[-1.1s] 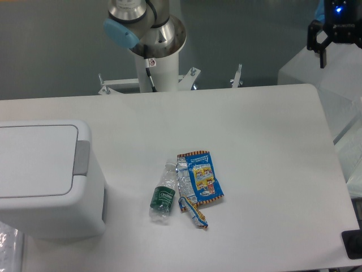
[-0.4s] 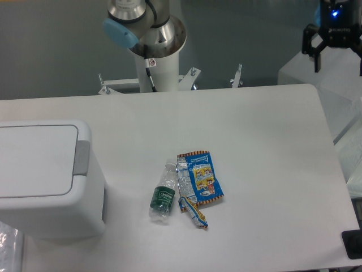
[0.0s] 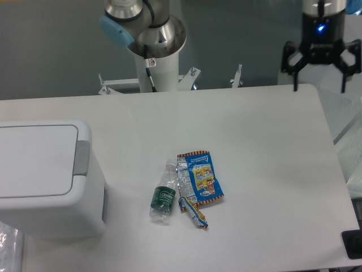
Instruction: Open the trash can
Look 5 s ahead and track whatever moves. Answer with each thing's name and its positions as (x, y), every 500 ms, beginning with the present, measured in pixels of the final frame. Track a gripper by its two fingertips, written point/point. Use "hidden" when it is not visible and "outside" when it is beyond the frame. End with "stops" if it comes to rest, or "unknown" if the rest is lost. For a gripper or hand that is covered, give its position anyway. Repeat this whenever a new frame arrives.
gripper: (344, 89)/(299, 89) (286, 121)/(243, 123) (239, 142)/(195, 144) (189, 151)/(145, 150) (155, 157)/(110, 155) (139, 164)/(95, 160) (132, 164)/(89, 160) (132, 166)/(89, 162) (130, 167)/(87, 163) (131, 167)/(88, 163) (154, 163)/(107, 159)

